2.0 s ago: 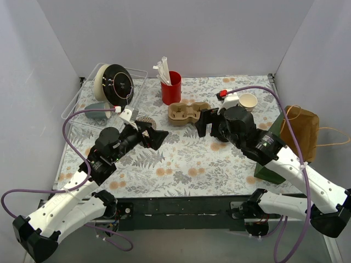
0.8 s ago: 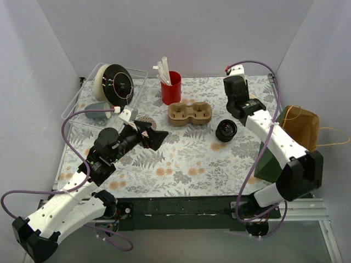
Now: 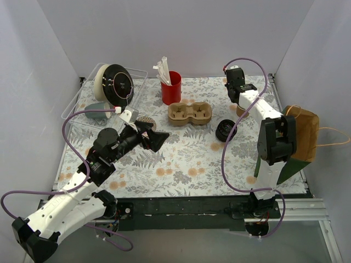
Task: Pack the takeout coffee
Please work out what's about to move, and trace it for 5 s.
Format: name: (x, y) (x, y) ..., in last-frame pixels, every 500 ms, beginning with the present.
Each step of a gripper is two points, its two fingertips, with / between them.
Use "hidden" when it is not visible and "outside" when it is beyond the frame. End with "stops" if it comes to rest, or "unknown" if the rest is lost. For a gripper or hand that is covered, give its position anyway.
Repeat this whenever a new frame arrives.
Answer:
robot's right gripper: (240, 98)/(243, 97) (238, 96)/(242, 95) (238, 96)/(241, 95) (237, 98)/(240, 97) (239, 98)/(241, 98) (239, 99)/(240, 99) (241, 99)/(241, 99) (243, 99)/(243, 99) (241, 97)/(241, 97) (240, 95)/(240, 95) (236, 98)/(236, 98)

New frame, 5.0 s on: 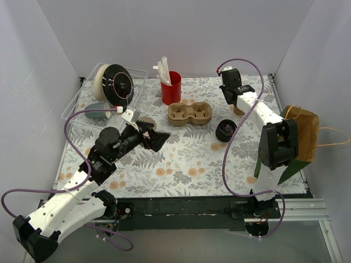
stack of brown paper cups: (240, 107) (235, 108) (236, 108) (227, 98) (211, 104) (192, 129) (188, 136) stops
single brown paper cup: hidden hidden hidden hidden (211, 102) (193, 125) (190, 132) stops
robot's left gripper: (154, 124)/(170, 133) (154, 124)/(170, 133) (155, 124)/(171, 132) (171, 112)/(186, 110) (158, 119)/(168, 115) (165, 140)/(172, 136) (173, 142)/(179, 137) (175, 142)/(181, 137) (177, 142)/(183, 137) stops
robot's right gripper: (236, 98)/(236, 98) (235, 99)/(235, 99) (236, 99)/(236, 99) (226, 88)/(226, 88) (202, 107)/(202, 107) (189, 132)/(189, 132) (186, 134)/(186, 134) stops

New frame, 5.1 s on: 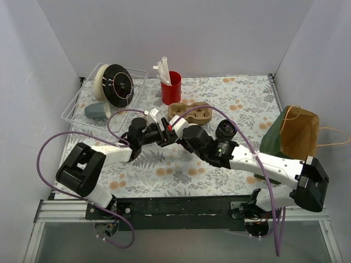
stack of brown paper cups: (190, 137) (194, 145) stops
single brown paper cup: (191, 134) (196, 137) (194, 127) (189, 121) (169, 152) (159, 162) (146, 162) (138, 166) (139, 167) (142, 167) (145, 167)
robot's left gripper: (178, 140)/(184, 136) (179, 144)/(186, 140) (176, 141)/(184, 137) (151, 127)/(165, 121) (116, 131)/(132, 123) (118, 133)/(135, 125) (131, 154)/(144, 139) (124, 158)/(138, 144) (124, 162)/(137, 146) (114, 167)/(127, 150) (118, 175)/(130, 158)
robot's right gripper: (186, 136)/(186, 136) (187, 138)/(187, 138) (189, 131)/(189, 131) (177, 123)/(177, 123) (164, 148)/(164, 148) (164, 161)/(164, 161) (177, 151)/(179, 150) (159, 170)/(172, 159) (138, 170)/(153, 162) (149, 154)/(156, 143) (148, 160)/(147, 150)

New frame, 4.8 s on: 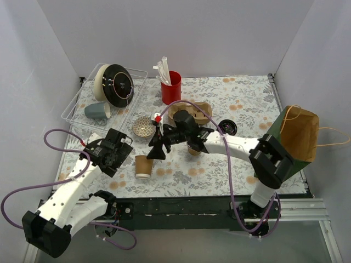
single brown paper cup: (144, 167) (147, 167) (148, 172) (146, 169) hidden (175, 145) (174, 146) hidden (172, 150) stops
robot's left gripper: (115, 169)/(128, 152) (120, 176)/(132, 159) (122, 175)/(134, 159) (119, 168)/(131, 152) (112, 148)/(125, 132) (111, 152)/(125, 137) (111, 152)/(125, 137) (110, 152)/(124, 137) (112, 147)/(127, 133) (114, 143)/(130, 131) (114, 143)/(130, 131)
robot's right gripper: (147, 156)/(148, 145) (151, 166)/(150, 158) (152, 167)/(152, 165) (153, 165)/(153, 165) (163, 143)/(163, 143) (176, 152)/(176, 152) (174, 155)/(174, 154) (171, 160)/(171, 155) (179, 130)/(185, 123) (200, 130)/(209, 126) (198, 137)/(203, 135)

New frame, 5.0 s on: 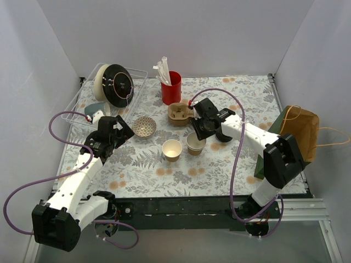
stack of brown paper cups: (196, 143) (198, 127) (221, 89) (227, 95) (231, 99) hidden hidden hidden (233, 98) stops
robot's right gripper: (199, 138)/(203, 135) (201, 124)/(201, 124) (233, 85)/(233, 85) (237, 98)/(237, 98) (239, 99)/(242, 100) (241, 94)/(249, 95) (220, 122)/(228, 122) (217, 125)/(224, 124) (218, 126)/(222, 126) stops

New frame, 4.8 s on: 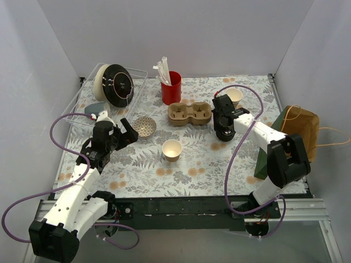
stack of black lids: (226, 131) (226, 131) (226, 131) (224, 133) (223, 135) (222, 139) stops
single black lid: (227, 129) (227, 129) (226, 129) (224, 130) (223, 133) (223, 136) (223, 136) (223, 136) (223, 136) (223, 136) (221, 133)
robot's left gripper: (120, 141)/(137, 132) (120, 141)/(137, 132) (120, 140)/(137, 132) (126, 137)/(142, 132) (172, 119)/(173, 119) (197, 130)/(197, 129) (206, 132)/(206, 132) (215, 136)/(216, 136) (216, 137)/(216, 137) (215, 138)/(216, 138) (208, 131)/(217, 130)
robot's right gripper: (218, 128)/(220, 128) (218, 128)/(219, 128) (218, 127)/(219, 127) (216, 125)/(217, 125) (215, 137)/(217, 137) (215, 137)/(218, 136) (218, 136)/(218, 136) (218, 137)/(218, 137) (218, 137)/(218, 137) (217, 135)/(217, 135) (217, 127)/(217, 127)

